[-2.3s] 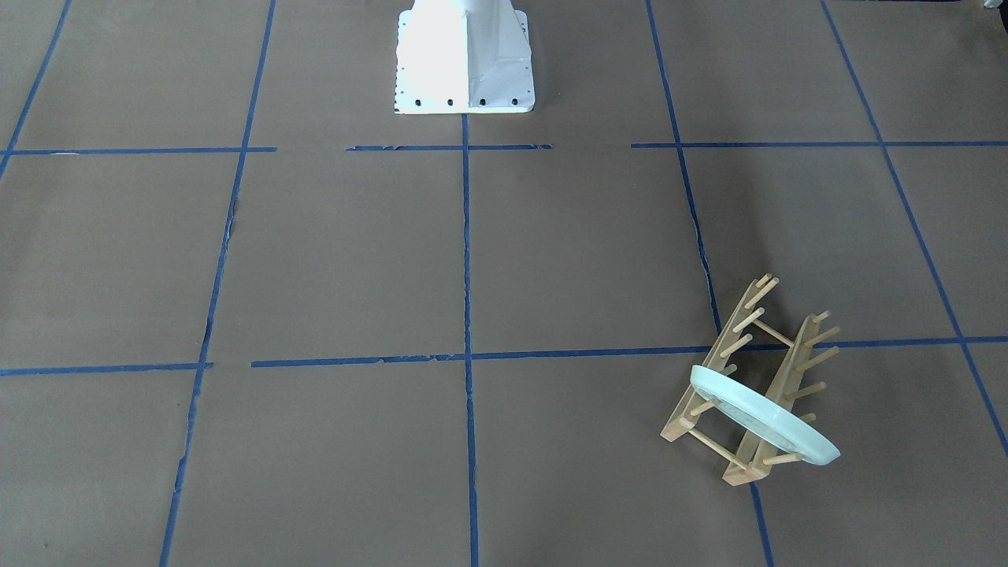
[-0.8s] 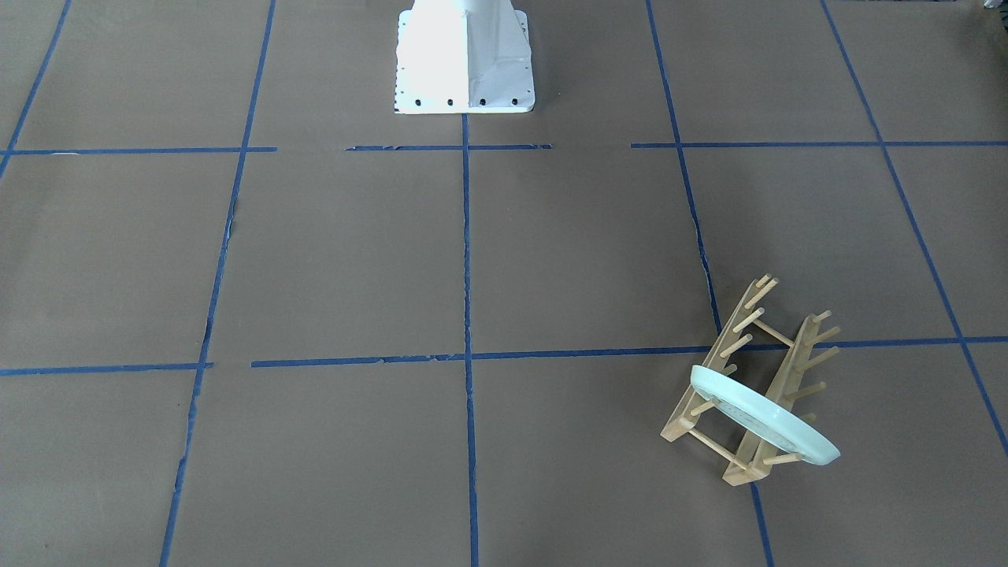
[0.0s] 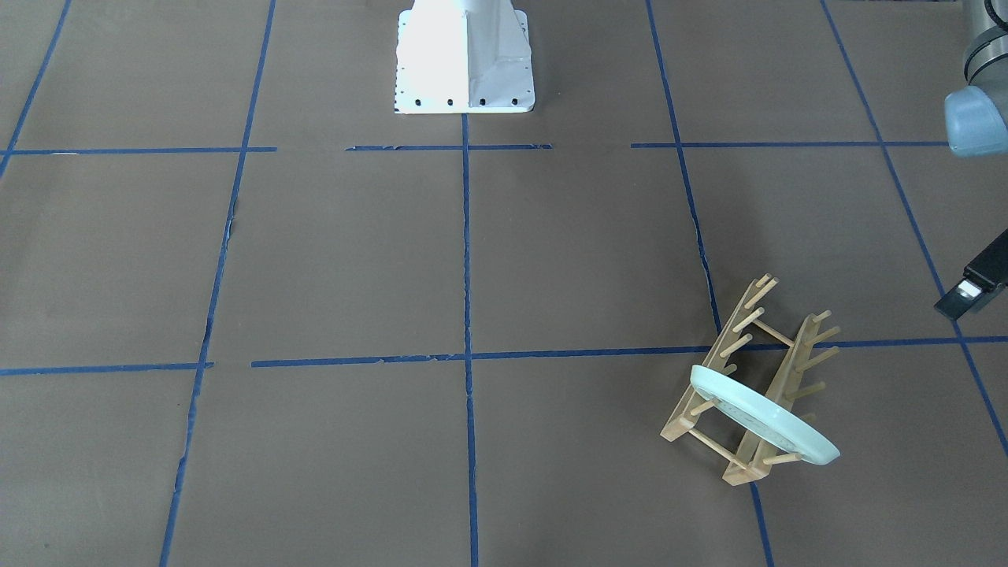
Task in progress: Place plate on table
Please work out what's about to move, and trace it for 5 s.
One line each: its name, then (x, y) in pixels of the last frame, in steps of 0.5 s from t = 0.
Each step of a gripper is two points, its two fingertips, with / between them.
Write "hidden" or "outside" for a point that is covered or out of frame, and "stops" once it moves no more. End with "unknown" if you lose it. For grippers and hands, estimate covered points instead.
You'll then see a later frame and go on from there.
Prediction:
robot's left gripper: (964, 307)/(942, 313) (804, 352)/(794, 367) (769, 363)/(756, 379) (763, 384)/(751, 400) (758, 394)/(752, 402) (762, 396)/(755, 402) (762, 398)/(755, 405) (759, 402)/(752, 409) (758, 403)/(752, 409) (767, 408)/(766, 410) (780, 408)/(780, 408)

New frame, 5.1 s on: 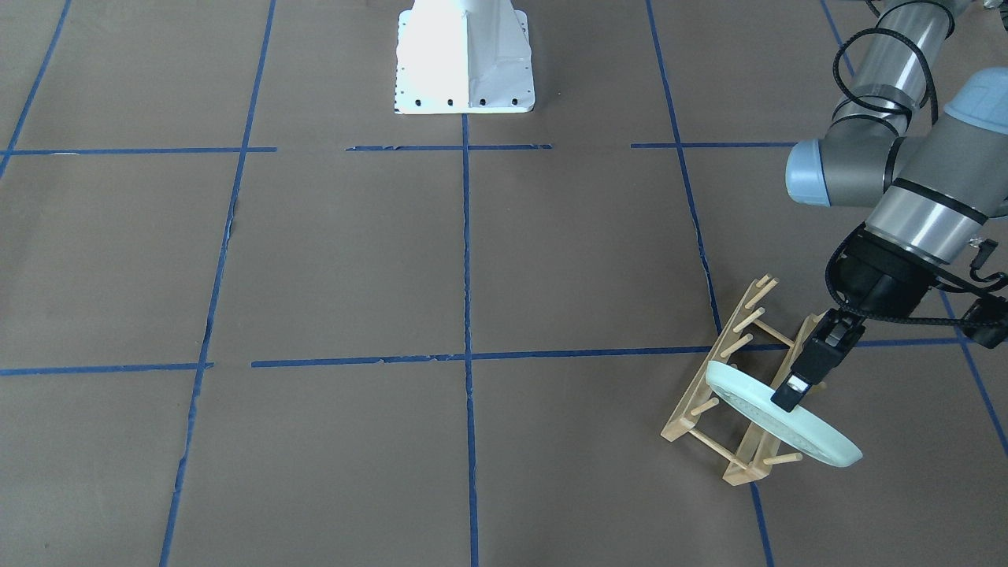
pale green plate: (783, 414) (813, 391) (844, 367) (861, 337) (811, 271) (741, 221) (655, 191) (632, 193) (609, 195) (600, 198) (595, 202)
robot's left gripper: (781, 406)/(781, 407) (797, 391)/(797, 391) (853, 361)/(854, 362) (903, 325)/(904, 325) (862, 244)/(862, 244) (717, 192)/(716, 192) (612, 179)/(611, 179) (560, 184)/(559, 184) (554, 185)/(553, 185) (558, 185)/(532, 187) (582, 181)/(524, 183)

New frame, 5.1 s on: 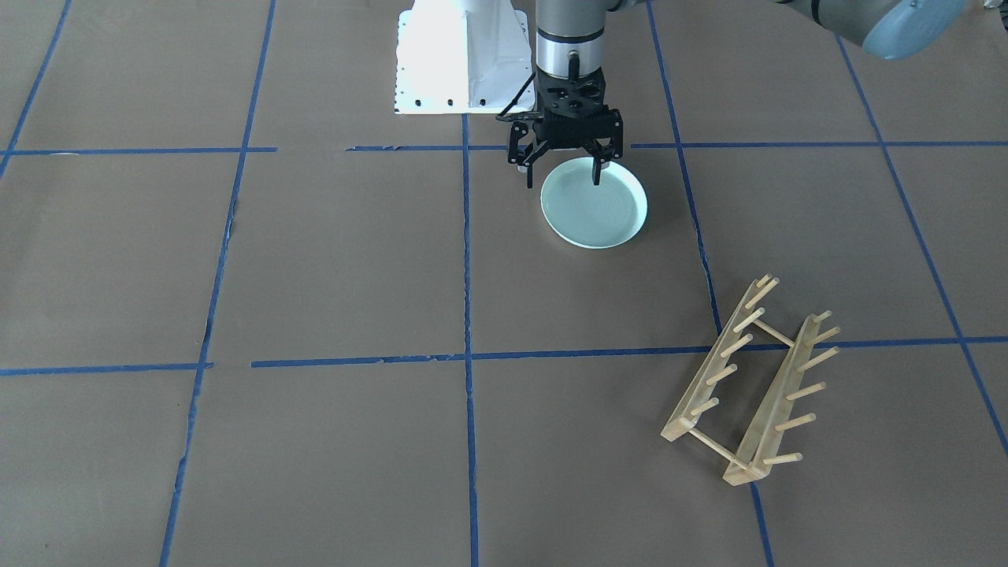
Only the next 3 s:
robot's left gripper: (594, 184)/(534, 187) (755, 222)/(677, 216) outside/(940, 223) outside outside stops

